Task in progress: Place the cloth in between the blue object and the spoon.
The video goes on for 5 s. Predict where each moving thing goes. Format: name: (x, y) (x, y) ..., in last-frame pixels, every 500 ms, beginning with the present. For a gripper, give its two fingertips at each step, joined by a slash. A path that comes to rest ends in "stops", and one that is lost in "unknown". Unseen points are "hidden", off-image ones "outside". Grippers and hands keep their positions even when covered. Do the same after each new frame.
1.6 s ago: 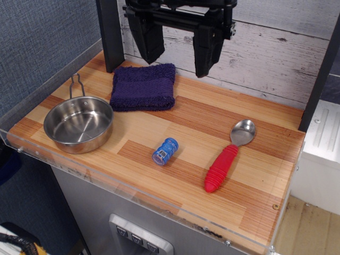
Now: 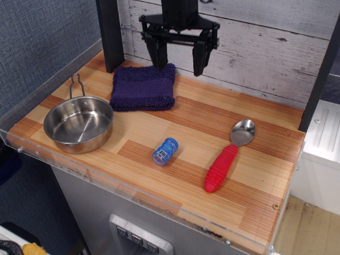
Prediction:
purple cloth: (143, 88) (143, 88) (143, 88) (143, 88) (143, 88) (155, 92) (181, 101) (208, 114) (210, 117) (213, 119) (215, 121)
red-handled spoon: (229, 155) (229, 155) (229, 155) (229, 155) (229, 155) (229, 155) (230, 155) (232, 156) (234, 158) (237, 159) (238, 159)
black robot gripper: (160, 70)/(198, 75) (139, 71)/(174, 77) (133, 77)/(165, 83) (133, 83)/(162, 89) (132, 84)/(162, 91) (145, 88)/(175, 95) (171, 96)/(201, 105) (198, 106)/(229, 118) (201, 102)/(234, 113) (203, 99)/(239, 108) (205, 97)/(242, 105)

